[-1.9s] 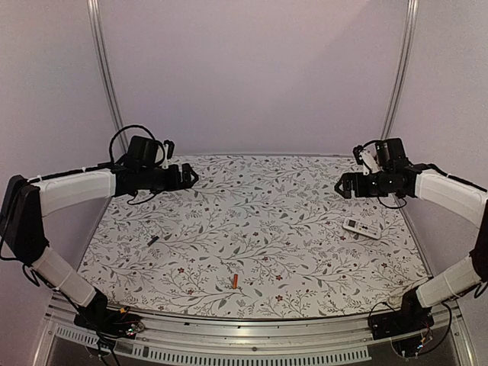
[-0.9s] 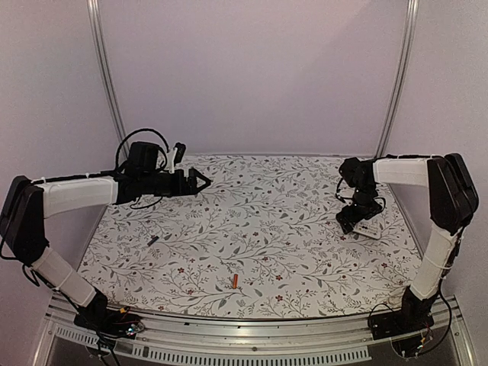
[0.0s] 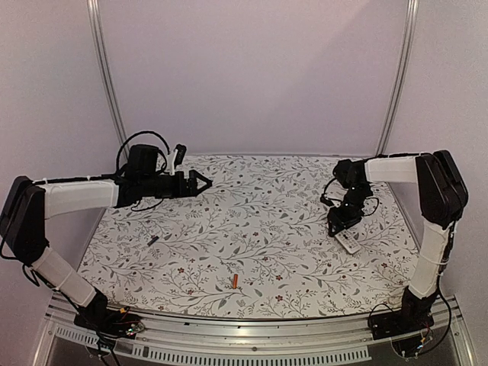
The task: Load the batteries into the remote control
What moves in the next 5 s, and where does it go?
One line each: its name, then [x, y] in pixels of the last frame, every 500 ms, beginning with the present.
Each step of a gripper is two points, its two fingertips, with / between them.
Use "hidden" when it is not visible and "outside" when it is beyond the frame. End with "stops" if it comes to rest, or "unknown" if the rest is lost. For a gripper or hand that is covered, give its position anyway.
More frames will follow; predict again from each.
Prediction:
white remote control: [343, 238] [308, 194] [274, 170] [266, 156] [262, 152] [256, 156] [255, 161] [260, 163] [262, 164] [262, 165] [265, 174]
gray battery cover: hidden hidden hidden hidden [260, 163] [254, 166] [254, 169] [258, 171] [259, 172] [260, 174] [262, 182]
robot's left gripper: [193, 187]/[211, 184] [208, 191]/[225, 194] [254, 176]/[262, 187] [268, 179]/[272, 187] [271, 175]/[273, 179] [255, 177]/[265, 181] [253, 177]/[266, 183] [254, 179]/[268, 186] [253, 181]/[267, 188] [253, 182]/[267, 189] [232, 175]/[255, 191]
robot's right gripper: [332, 234]/[342, 230] [299, 188]/[307, 188] [268, 158]/[271, 158] [259, 143]/[258, 144] [260, 139]/[257, 139] [264, 148]/[270, 151] [265, 147]/[276, 149] [260, 148]/[270, 149] [258, 149]/[264, 150] [256, 151]/[262, 152] [263, 159]/[266, 160]

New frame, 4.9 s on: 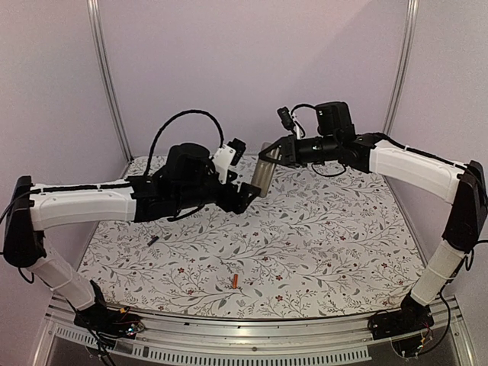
white remote control: [265, 170] [269, 199] [267, 213] [265, 219] [265, 219] [263, 219] [264, 218] [267, 216] [270, 214] [272, 209] [273, 207]
gray battery cover: [262, 178] [268, 207] [266, 221] [264, 226] [264, 226] [263, 226] [264, 226] [267, 223] [267, 220] [269, 215] [270, 213]
robot's left gripper: [236, 176]/[259, 191] [236, 205]/[246, 232] [254, 224]/[256, 244] [258, 222]/[260, 240] [260, 222]/[262, 239] [259, 223]/[260, 238] [257, 214]/[259, 230] [258, 220]/[260, 235] [248, 202]/[257, 222] [256, 192]/[268, 201] [259, 210]/[270, 218]
robot's right gripper: [261, 156]/[265, 157] [266, 187]/[269, 189] [258, 204]/[261, 206] [257, 207]/[259, 208] [257, 206]/[259, 208] [255, 208]/[258, 210] [257, 205]/[260, 208] [261, 202]/[263, 205] [269, 200]/[271, 203] [272, 192]/[275, 194] [272, 192]/[275, 194]

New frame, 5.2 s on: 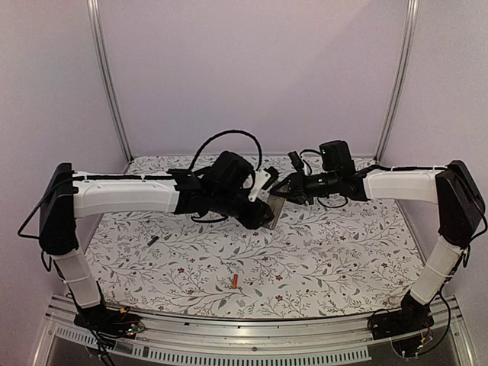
white remote control: [274, 207] [274, 204] [283, 205] [291, 211] [293, 215] [295, 217] [296, 221] [297, 223] [297, 223] [296, 222] [293, 215]
gray battery cover: [271, 213] [271, 210] [258, 210] [229, 229] [219, 243] stops
dark purple battery: [153, 241] [153, 241] [153, 241] [153, 241] [153, 241] [153, 241] [153, 241] [153, 241] [153, 241] [154, 241] [180, 230]
robot's left gripper: [261, 209]/[272, 217] [263, 209]/[269, 213] [252, 215]/[257, 218] [219, 237]/[225, 240] [212, 244]/[219, 247] [202, 234]/[223, 248] [170, 221]/[189, 230] [146, 231]/[162, 236] [147, 239]/[161, 243] [152, 243]/[156, 244] [179, 230]/[181, 231]
robot's right gripper: [272, 191]/[275, 194] [273, 189]/[276, 192] [285, 193]/[288, 195] [290, 197]/[293, 199] [292, 199]/[294, 201] [293, 203]/[295, 204] [294, 208]/[296, 209] [295, 209]/[296, 210] [295, 208]/[296, 209] [295, 208]/[296, 209] [293, 200]/[294, 201]

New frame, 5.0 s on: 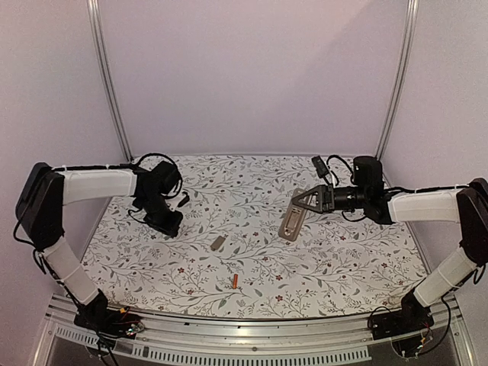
white remote control: [294, 215] [277, 208] [273, 207] [273, 207] [273, 207] [273, 207] [273, 206] [273, 205] [272, 195] [271, 187] [270, 186]
dark purple battery: [175, 233] [242, 183] [271, 193] [274, 204] [272, 208] [272, 208] [271, 211] [270, 212] [269, 201] [269, 193] [268, 192]
robot's left gripper: [175, 234]/[176, 235] [243, 187]/[244, 188] [270, 196]/[272, 197] [273, 203]/[275, 204] [272, 208]/[274, 209] [271, 207]/[275, 210] [269, 207]/[277, 213] [251, 185]/[278, 199] [237, 198]/[262, 196] [251, 202]/[270, 191] [257, 201]/[273, 187]
robot's right gripper: [294, 201]/[294, 202] [278, 195]/[278, 196] [274, 192]/[275, 195] [274, 192]/[275, 194] [274, 192]/[275, 194] [274, 192]/[275, 194] [275, 191]/[275, 193] [275, 190]/[275, 193] [274, 180]/[275, 182] [273, 173]/[274, 175] [272, 171]/[273, 172]

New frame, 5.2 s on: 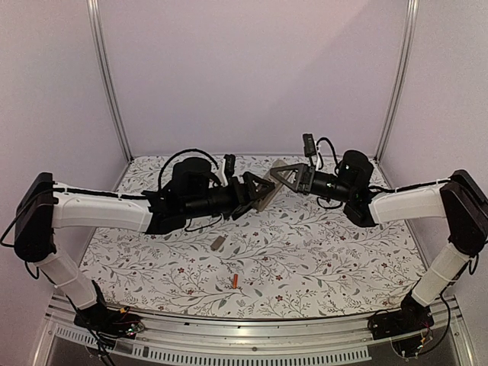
white remote control: [270, 186] [269, 187] [269, 185] [269, 183] [270, 181] [272, 176] [274, 174] [274, 179] [277, 179] [278, 177] [280, 176]
dark purple battery: [268, 191] [267, 192] [266, 191] [265, 190] [266, 187] [268, 182] [270, 179] [270, 185] [272, 185] stops
robot's left gripper: [257, 200]/[273, 185] [258, 199]/[272, 184] [258, 198]/[271, 185] [261, 193]/[272, 182] [266, 192]/[274, 182] [264, 198]/[272, 189] [259, 199]/[273, 187] [260, 185]/[271, 172] [267, 184]/[276, 171] stops
robot's right gripper: [272, 171]/[273, 173] [270, 173]/[271, 174] [270, 172]/[271, 172] [270, 168]/[271, 169] [272, 165]/[272, 167] [277, 161]/[276, 163] [278, 159]/[277, 160] [278, 164]/[278, 165] [279, 165]/[280, 165] stops

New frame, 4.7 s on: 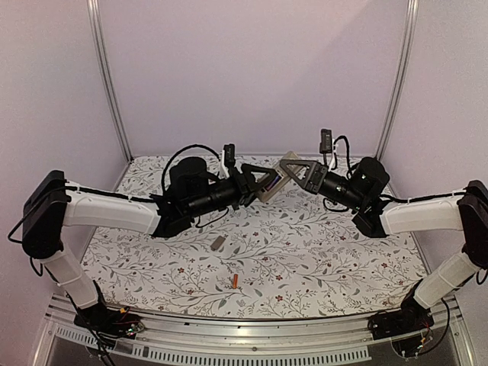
white remote control: [279, 176] [280, 175] [280, 176] [279, 177] [281, 174] [292, 181] [297, 191] [300, 203] [303, 212] [303, 215] [302, 216]
dark purple battery: [274, 182] [274, 181] [274, 182] [274, 183] [277, 179] [289, 186] [295, 197] [299, 209] [302, 219] stops
robot's left gripper: [268, 184]/[275, 173] [269, 185]/[277, 173] [272, 185]/[280, 173] [273, 187]/[279, 178] [264, 193]/[276, 182] [229, 188]/[248, 191] [214, 237]/[229, 255] [230, 247]/[227, 275] [236, 259]/[227, 283] [241, 264]/[231, 285] [241, 277]/[235, 286]
robot's right gripper: [281, 163]/[282, 163] [282, 161]/[283, 162] [282, 161]/[283, 161] [282, 162]/[283, 163] [286, 159]/[287, 160] [298, 167]/[299, 168] [301, 185]/[302, 186] [305, 193]/[306, 194] [305, 198]/[305, 199] [305, 201]/[305, 202] [304, 202]/[304, 203]

